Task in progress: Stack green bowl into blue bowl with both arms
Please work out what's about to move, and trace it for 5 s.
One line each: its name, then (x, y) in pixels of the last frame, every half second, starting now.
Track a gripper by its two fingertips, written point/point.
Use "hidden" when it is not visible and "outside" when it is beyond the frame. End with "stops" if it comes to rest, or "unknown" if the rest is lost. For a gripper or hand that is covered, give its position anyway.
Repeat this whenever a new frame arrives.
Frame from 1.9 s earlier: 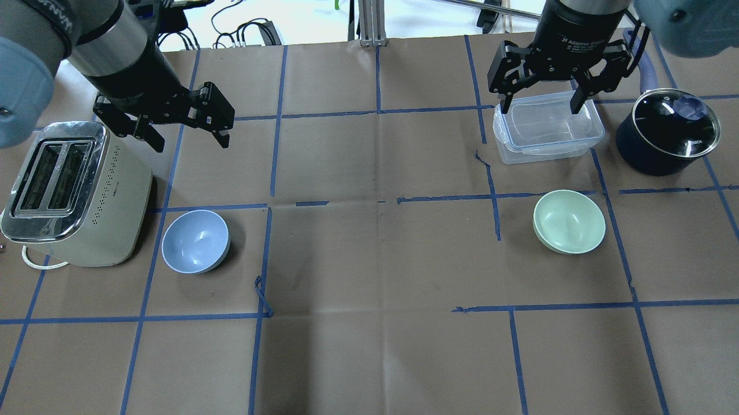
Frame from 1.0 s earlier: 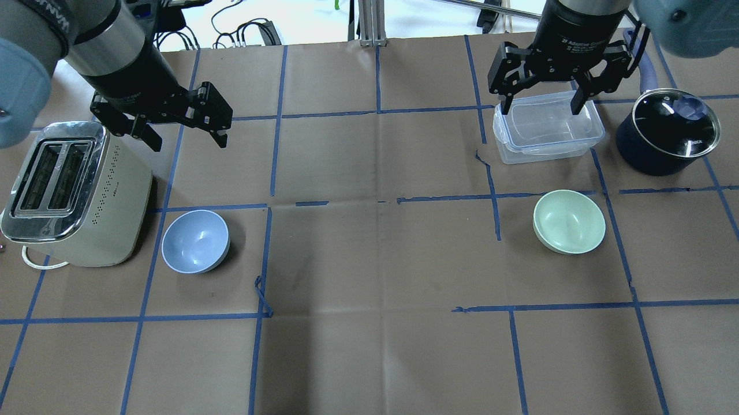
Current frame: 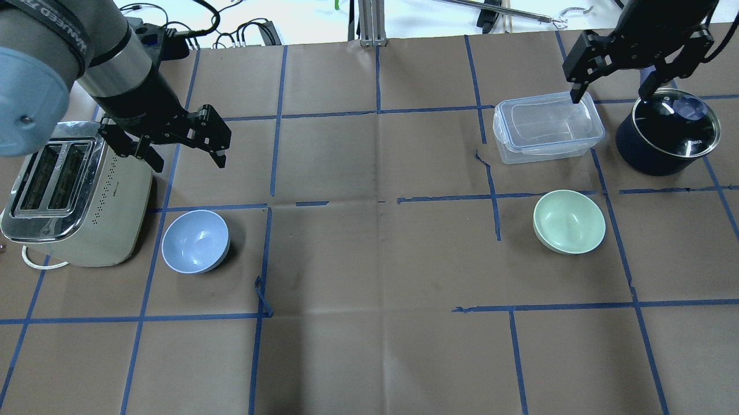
blue bowl: (195, 241) (195, 241) (195, 241) (195, 241) (195, 240) (194, 233) (215, 212) (288, 183) hidden hidden hidden
green bowl: (568, 221) (568, 221) (568, 221) (568, 221) (568, 221) (568, 221) (568, 221) (570, 221) (587, 192) (604, 163) (606, 140)
robot's left gripper: (165, 170)/(222, 166) (178, 216)/(226, 214) (187, 229)/(230, 228) (207, 240)/(247, 239) (213, 236)/(243, 237) (226, 235)/(229, 235) (249, 210)/(251, 210) (324, 178)/(327, 177) (383, 176)/(385, 176) (400, 187)/(403, 187) (397, 185)/(422, 187)
robot's right gripper: (577, 99)/(640, 98) (617, 126)/(678, 126) (619, 157)/(674, 156) (589, 195)/(639, 194) (578, 222)/(624, 221) (584, 226)/(629, 225) (585, 230)/(623, 229) (599, 230)/(605, 230) (613, 211)/(615, 211) (640, 170)/(642, 170) (643, 134)/(646, 134)

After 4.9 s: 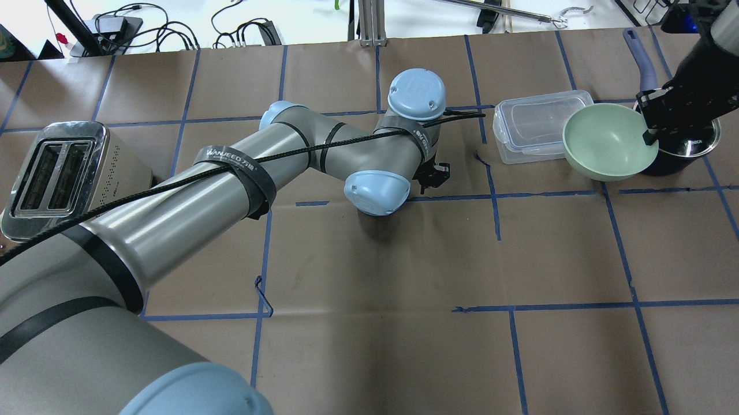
green bowl: (610, 142) (596, 135) (572, 129) (506, 127) (414, 141) (391, 158) (371, 175) (375, 185) stops
robot's left gripper: (403, 188)/(416, 188) (370, 167)/(414, 169) (285, 148)/(341, 147) (194, 155)/(254, 153) (179, 157)/(239, 158) stops
robot's right gripper: (647, 141)/(650, 141) (630, 127)/(632, 127) (621, 129)/(624, 128) (549, 128)/(551, 128) (446, 149)/(448, 149) (411, 171)/(413, 171) (404, 178)/(407, 178) (403, 183)/(410, 184) (391, 158)/(429, 164) (421, 137)/(475, 142) (496, 133)/(558, 134)

